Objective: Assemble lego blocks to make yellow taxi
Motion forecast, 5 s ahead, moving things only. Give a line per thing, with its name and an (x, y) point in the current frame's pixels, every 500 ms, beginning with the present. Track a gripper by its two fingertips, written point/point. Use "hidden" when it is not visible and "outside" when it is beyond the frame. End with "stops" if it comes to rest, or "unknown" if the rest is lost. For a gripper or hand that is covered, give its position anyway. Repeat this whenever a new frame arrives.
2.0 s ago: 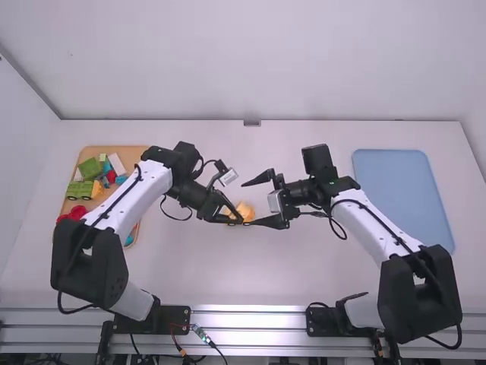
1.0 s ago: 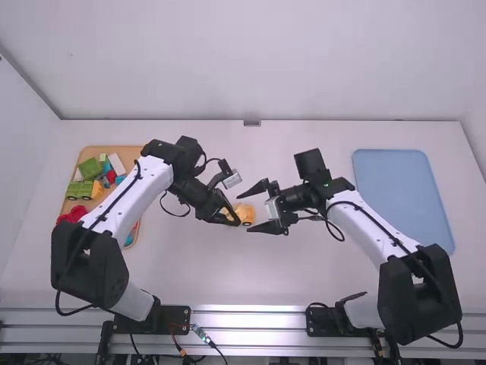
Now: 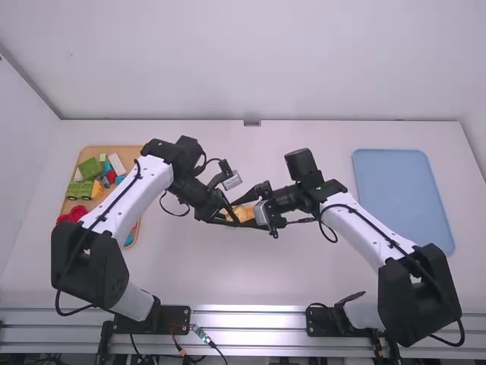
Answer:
yellow lego brick: (245, 211) (245, 211) (245, 213) (245, 214) (246, 210) (245, 199) (254, 185) (274, 174) (279, 189) (288, 198) (296, 208)
robot's left gripper: (237, 220)/(238, 223) (238, 219)/(239, 223) (238, 220)/(239, 223) (237, 222)/(238, 225) (240, 217)/(241, 225) (235, 209)/(241, 227) (207, 173)/(228, 193) (187, 176)/(216, 190) (182, 177)/(212, 187) stops
robot's right gripper: (239, 225)/(232, 206) (239, 225)/(232, 205) (238, 222)/(233, 209) (238, 223)/(233, 211) (238, 220)/(235, 210) (239, 208)/(236, 198) (252, 191)/(252, 180) (271, 177)/(277, 171) (275, 190)/(283, 187) (287, 207)/(295, 206) (291, 210)/(300, 209)

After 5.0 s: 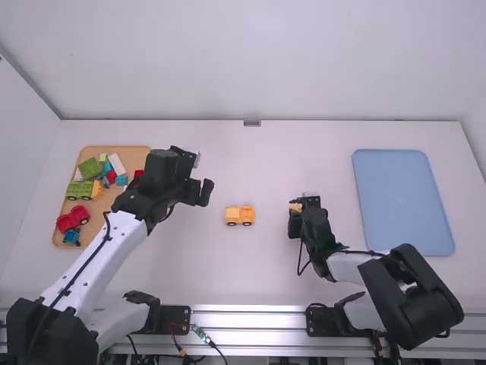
yellow lego brick: (296, 208) (292, 212) (294, 213) (294, 215) (295, 217) (295, 219) stops
robot's right gripper: (291, 210)/(300, 209) (287, 214)/(295, 213) (291, 216)/(299, 215) (287, 216)/(303, 215) (277, 215)/(305, 211) (279, 208)/(308, 204) (279, 222)/(303, 219) (283, 220)/(300, 218) (284, 221)/(300, 219) (287, 221)/(298, 220) (286, 219)/(295, 217)

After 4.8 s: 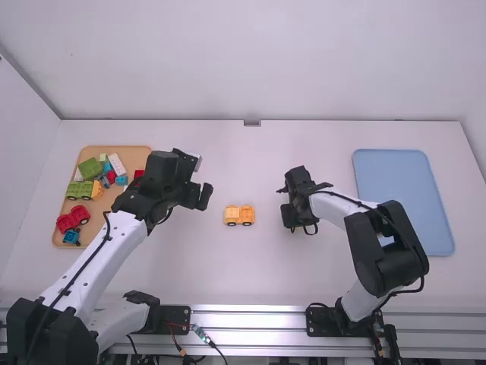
yellow lego brick: (297, 221) hidden hidden hidden hidden hidden hidden hidden (286, 217) stops
robot's left gripper: (181, 179)/(211, 189) (181, 179)/(211, 189) (181, 179)/(211, 189) (181, 179)/(211, 189) (181, 179)/(211, 189) (181, 179)/(211, 190) (181, 180)/(211, 190) (181, 180)/(211, 190) (181, 184)/(210, 195) (185, 174)/(211, 193) (190, 183)/(212, 205)
robot's right gripper: (287, 221)/(296, 219) (286, 220)/(295, 216) (283, 221)/(299, 209) (285, 218)/(298, 213) (281, 220)/(295, 214) (287, 220)/(294, 217) (281, 216)/(287, 211) (280, 226)/(282, 218) (283, 228)/(284, 202) (278, 223)/(281, 195) (276, 209)/(281, 179)

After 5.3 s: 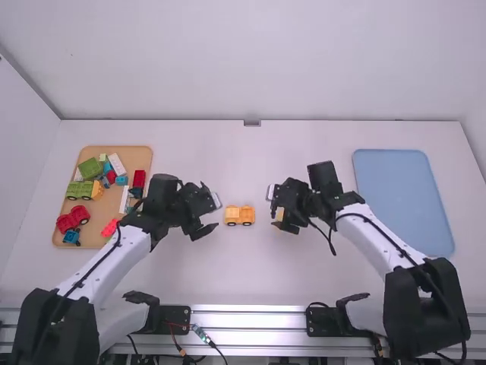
robot's left gripper: (204, 193)/(217, 223) (219, 189)/(222, 222) (227, 186)/(227, 217) (226, 186)/(229, 216) stops
robot's right gripper: (273, 222)/(278, 190) (276, 217)/(290, 189) (275, 227)/(286, 198) (280, 224)/(285, 195) (279, 229)/(284, 202) (280, 224)/(284, 197) (278, 224)/(280, 203) (279, 220)/(281, 205) (280, 220)/(282, 207) (286, 217)/(288, 206) (281, 221)/(282, 211)

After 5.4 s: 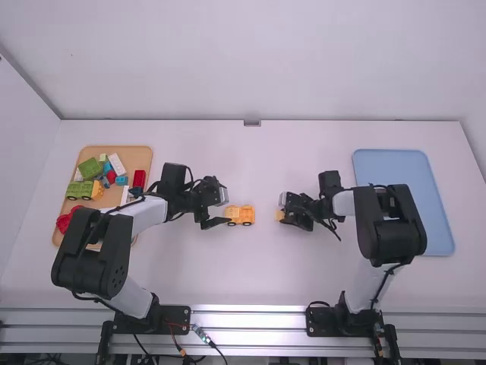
yellow lego brick: (284, 215) (278, 213) (266, 208) (260, 211) (259, 211) (258, 212) (258, 212) (257, 212) (257, 213) (257, 213) (248, 213)
robot's left gripper: (226, 189)/(231, 219) (225, 192)/(229, 221) (231, 200)/(234, 228) (234, 200)/(235, 229) (235, 201)/(236, 229) (235, 198)/(235, 225) (235, 203)/(237, 230) (235, 203)/(237, 229) (235, 204)/(236, 227) (234, 208)/(235, 225) (238, 210)/(238, 227)
robot's right gripper: (281, 220)/(281, 212) (278, 219)/(279, 211) (263, 212)/(263, 204) (258, 215)/(257, 207) (256, 215)/(255, 207) (256, 216)/(255, 207) (256, 216)/(255, 207) (255, 217)/(253, 209) (254, 218)/(253, 209) (254, 218)/(253, 209) (247, 217)/(246, 209)

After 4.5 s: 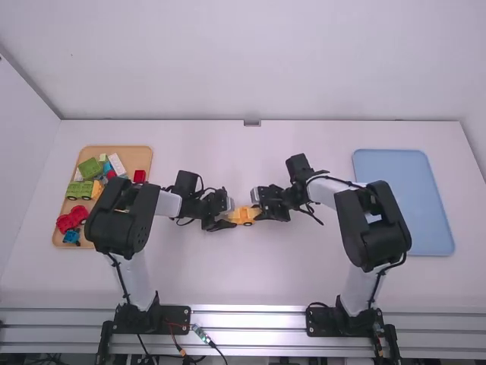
robot's right gripper: (254, 218)/(253, 209) (247, 217)/(246, 209) (247, 215)/(246, 207) (252, 219)/(252, 210) (251, 220)/(251, 211) (250, 221)/(250, 212) (252, 221)/(252, 213) (252, 221)/(252, 212) (250, 228)/(249, 207) (253, 225)/(252, 204) (260, 213)/(260, 213)

